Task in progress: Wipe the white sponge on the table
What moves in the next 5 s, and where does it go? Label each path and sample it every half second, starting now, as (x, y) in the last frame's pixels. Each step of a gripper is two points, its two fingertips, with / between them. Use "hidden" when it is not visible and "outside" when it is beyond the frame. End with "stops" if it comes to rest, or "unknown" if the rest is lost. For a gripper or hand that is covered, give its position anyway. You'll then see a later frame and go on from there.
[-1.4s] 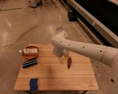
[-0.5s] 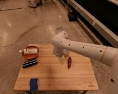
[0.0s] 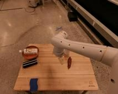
robot's right gripper: (61, 64)/(52, 55) (61, 64)/(52, 55) (61, 63)/(52, 55) (50, 62)/(39, 56) (45, 66)/(32, 62) (45, 69)/(31, 67) (44, 69)/(31, 67) (38, 75)/(23, 75) (36, 80)/(21, 82) (35, 83)/(21, 85) (36, 83)/(22, 85)

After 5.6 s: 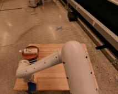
blue and white sponge: (32, 86) (33, 84) (38, 82) (43, 80) (46, 82) (43, 85) (38, 84) (36, 81) (37, 77) (40, 74) (45, 75)
robot's right gripper: (34, 83)/(26, 84) (32, 82)/(31, 82) (36, 79)/(36, 79) (42, 77)/(42, 77) (46, 80)/(45, 79) (41, 82)/(40, 82) (36, 82)/(35, 82) (34, 79)/(34, 79) (35, 74)/(34, 74) (39, 72)/(38, 72) (45, 73)/(44, 73)

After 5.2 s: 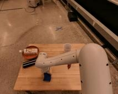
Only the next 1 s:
blue and white sponge: (47, 76) (45, 80) (43, 80)
robot's right gripper: (46, 74)/(46, 74) (46, 78)/(42, 78) (46, 78)/(35, 78)

